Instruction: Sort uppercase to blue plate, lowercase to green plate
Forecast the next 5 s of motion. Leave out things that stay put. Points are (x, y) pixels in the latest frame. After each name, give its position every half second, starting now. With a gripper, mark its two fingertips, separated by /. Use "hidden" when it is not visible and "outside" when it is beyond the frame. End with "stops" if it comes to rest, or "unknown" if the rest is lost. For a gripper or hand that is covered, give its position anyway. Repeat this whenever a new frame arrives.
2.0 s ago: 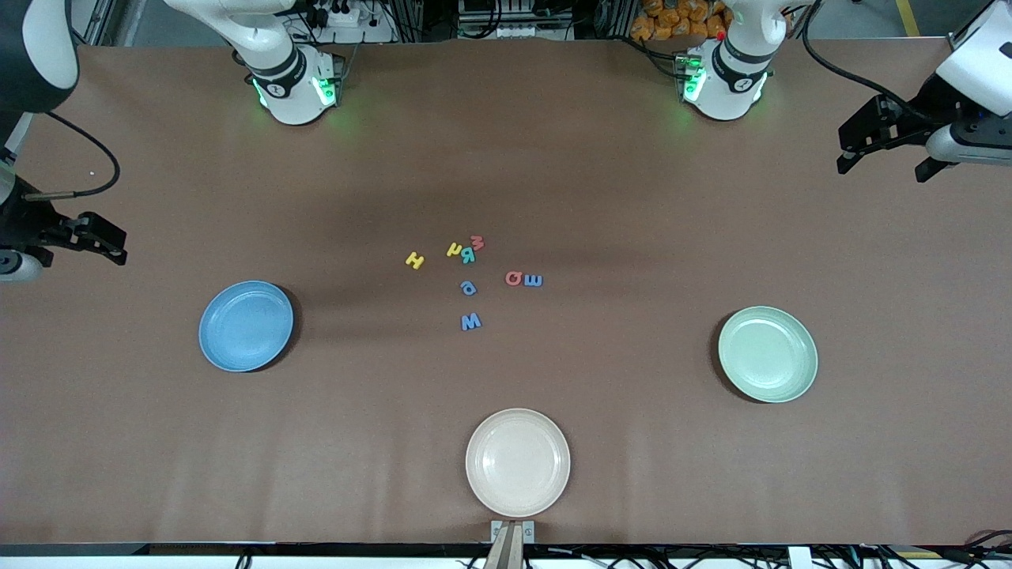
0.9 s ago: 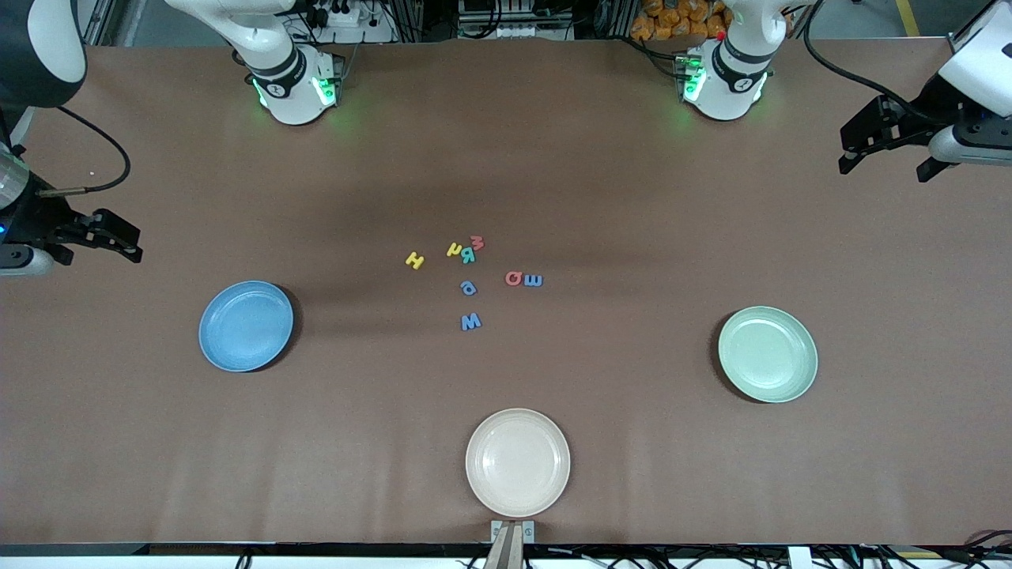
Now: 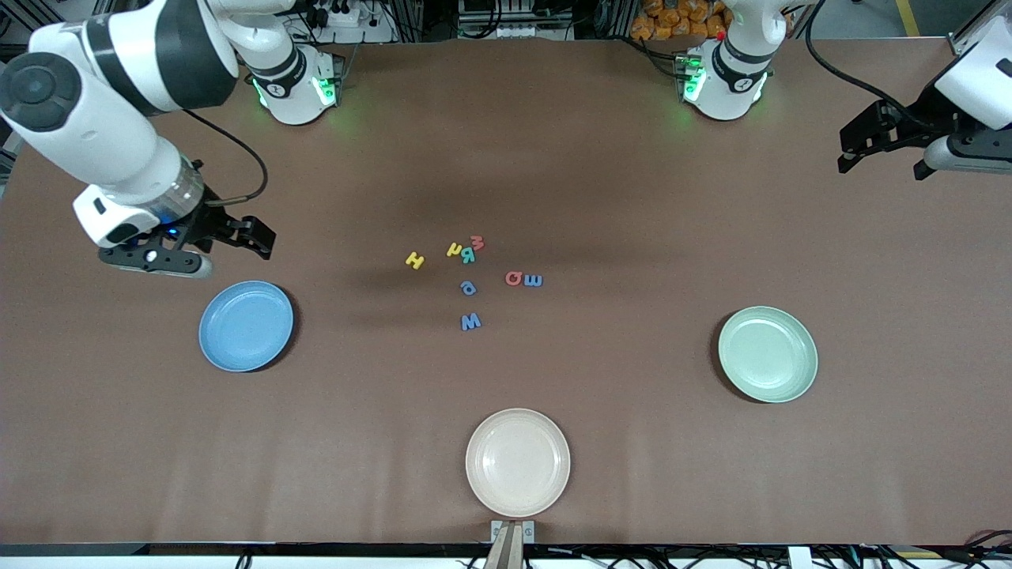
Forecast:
robot's left gripper: (841, 170)/(911, 175) (794, 179)/(859, 182) (703, 201)/(762, 202) (629, 222)/(680, 221) (587, 238)/(634, 237) (565, 250)/(609, 254) (538, 246)/(579, 252) (532, 257)/(572, 266) (518, 262)/(552, 281) (525, 258)/(547, 288) (541, 264)/(551, 298)
robot's right gripper: (211, 249)/(266, 255) (295, 253)/(341, 265) (360, 258)/(397, 277) (383, 268)/(414, 286) (396, 258)/(426, 276) (400, 256)/(426, 272) (407, 256)/(428, 269) (412, 259)/(426, 267) (413, 260)/(425, 266) (397, 269)/(410, 274) (354, 292)/(368, 295)

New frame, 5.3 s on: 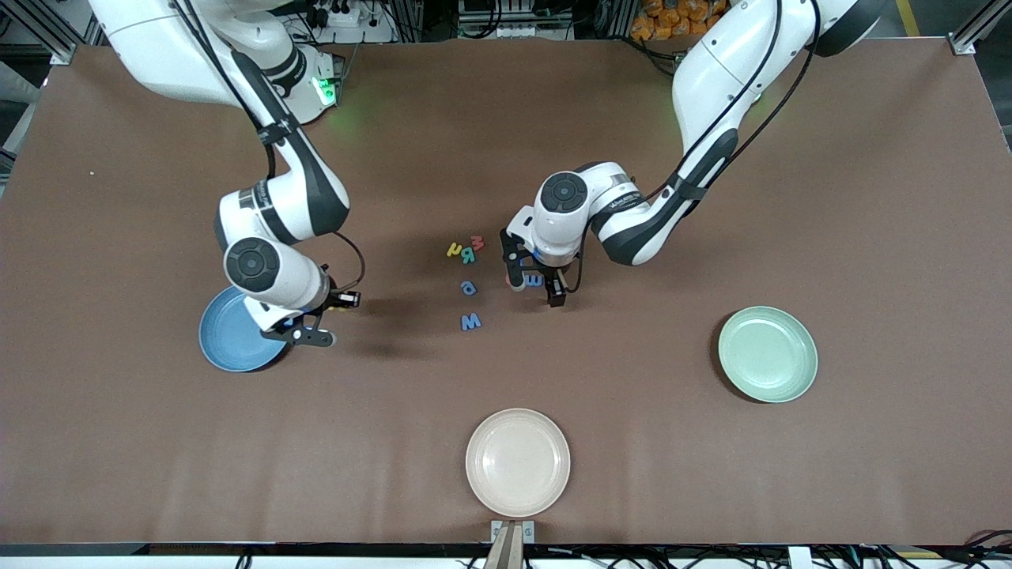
blue lowercase m: (533, 280) (533, 280) (533, 280) (551, 286) (633, 296) (716, 305) (778, 315) (765, 323) hidden (756, 329) (756, 329)
robot's left gripper: (542, 268)/(551, 300) (535, 266)/(542, 295) (533, 267)/(539, 294) (542, 287)/(545, 298) (667, 315)/(677, 326) (784, 309)/(797, 318) (772, 308)/(784, 314) (763, 319)/(785, 332) (745, 312)/(787, 335) (689, 289)/(734, 306) (644, 273)/(689, 286)
robot's right gripper: (330, 301)/(345, 303) (256, 325)/(272, 323) (238, 333)/(256, 329) (239, 334)/(267, 329) (314, 320)/(343, 318) (387, 310)/(416, 309) (443, 318)/(471, 316) (457, 329)/(484, 325) stops

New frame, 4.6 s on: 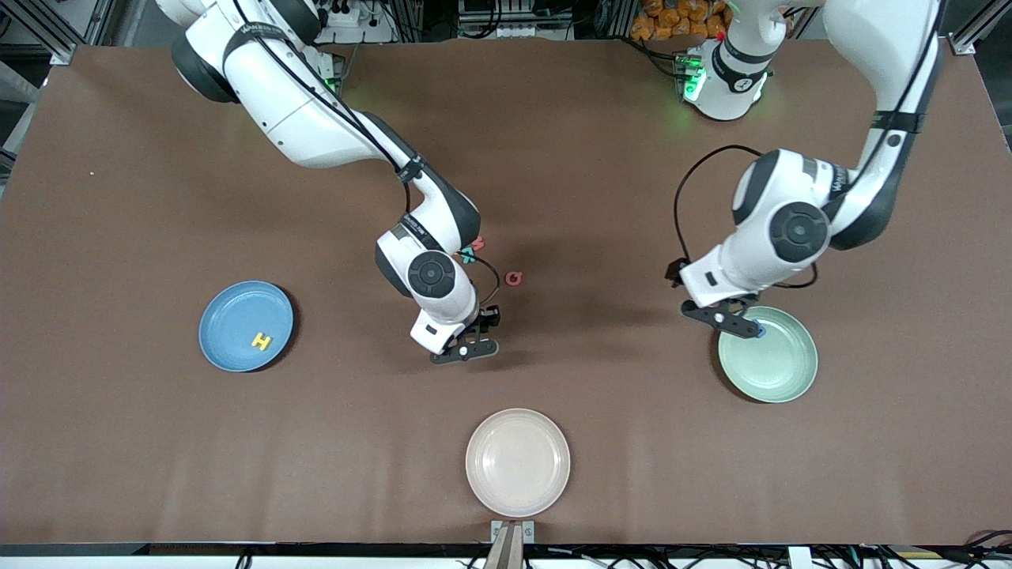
robot's left gripper: (677, 285)/(722, 301) (643, 273)/(688, 285) (633, 266)/(678, 277) (632, 265)/(677, 276) (611, 258)/(657, 265) (529, 248)/(574, 246) (489, 277)/(525, 267) (469, 281)/(499, 264) (462, 288)/(489, 270) (460, 289)/(486, 272) (461, 294)/(485, 278)
robot's right gripper: (458, 333)/(484, 328) (457, 331)/(483, 325) (459, 328)/(478, 324) (460, 327)/(477, 323) (406, 351)/(423, 344) (306, 368)/(323, 358) (224, 342)/(241, 330) (220, 323)/(240, 310) (225, 325)/(252, 310) (262, 310)/(294, 301) (303, 280)/(338, 276)

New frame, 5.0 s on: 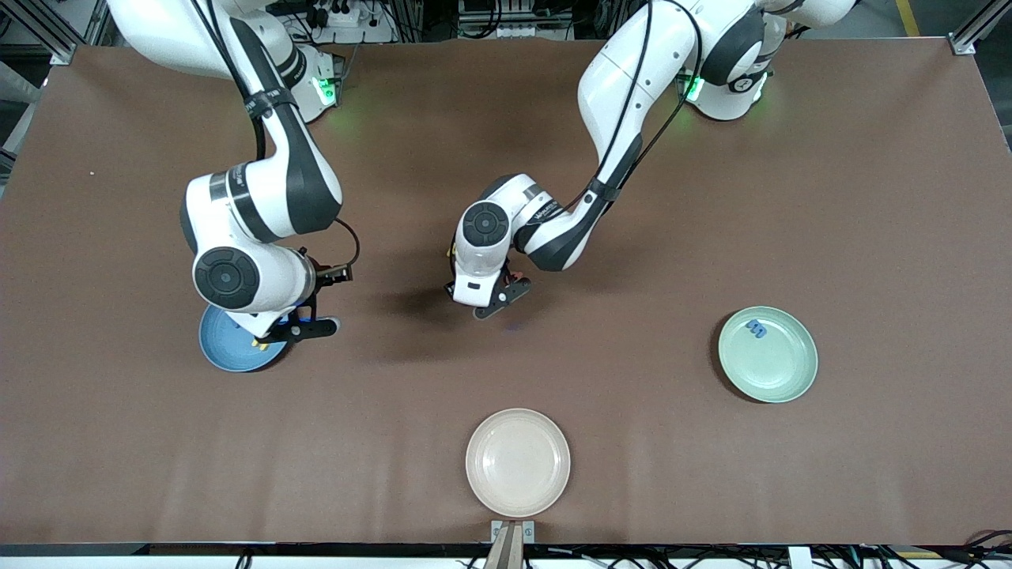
robot's left gripper: (461, 294)/(485, 279) (459, 293)/(482, 279) (462, 290)/(476, 282) (463, 293)/(473, 287) (530, 316)/(542, 310) (693, 324)/(707, 322) (728, 321)/(741, 321) (747, 323)/(760, 324) (743, 324)/(759, 326) (737, 324)/(772, 328) (734, 324)/(771, 329)
robot's right gripper: (305, 280)/(340, 275) (316, 275)/(352, 270) (332, 272)/(366, 266) (360, 265)/(392, 259) (396, 252)/(427, 248) (444, 232)/(475, 232) (480, 248)/(507, 256) (495, 273)/(519, 284) (497, 277)/(520, 289) stops

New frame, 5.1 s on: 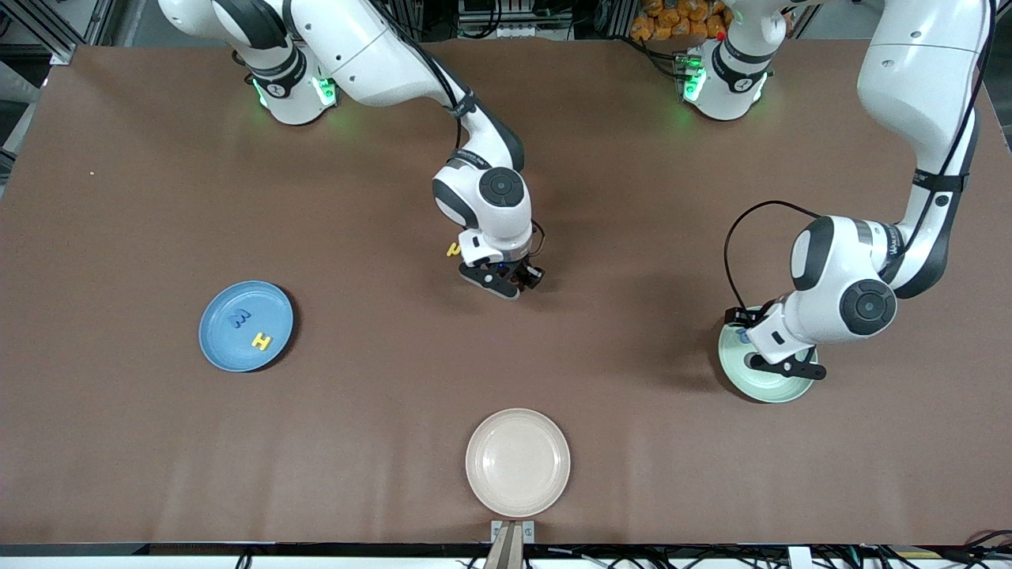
robot's left gripper: (732, 323)/(767, 328) (719, 319)/(742, 323) (683, 309)/(706, 311) (661, 303)/(694, 306) (642, 297)/(675, 298) (603, 287)/(635, 288) (541, 271)/(570, 269) (498, 254)/(521, 251) (476, 242)/(497, 238) (467, 241)/(488, 238) (464, 241)/(484, 238)
robot's right gripper: (504, 279)/(522, 287) (504, 279)/(521, 286) (505, 279)/(519, 285) (505, 280)/(519, 285) (488, 291)/(503, 294) (457, 313)/(473, 313) (398, 342)/(415, 338) (294, 355)/(310, 347) (259, 328)/(274, 320) (254, 323)/(275, 310) (259, 321)/(286, 305)

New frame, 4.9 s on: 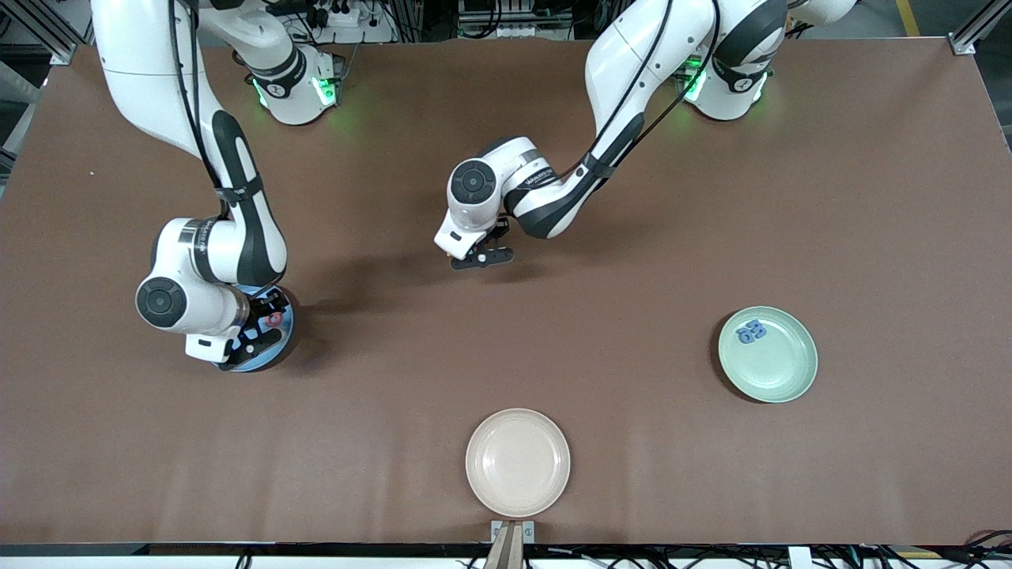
robot's left gripper: (464, 242)/(484, 238) (464, 241)/(483, 237) (464, 241)/(483, 237) (468, 240)/(479, 238) (478, 256)/(490, 253) (582, 297)/(595, 294) (700, 300)/(714, 299) (758, 312)/(771, 314) (774, 328)/(787, 331) (762, 337)/(786, 343) (727, 329)/(772, 337)
robot's right gripper: (254, 324)/(281, 308) (283, 314)/(310, 302) (307, 306)/(335, 297) (340, 292)/(368, 287) (366, 288)/(393, 283) (413, 280)/(438, 271) (442, 269)/(464, 259) (453, 270)/(474, 260) (459, 265)/(479, 255) stops

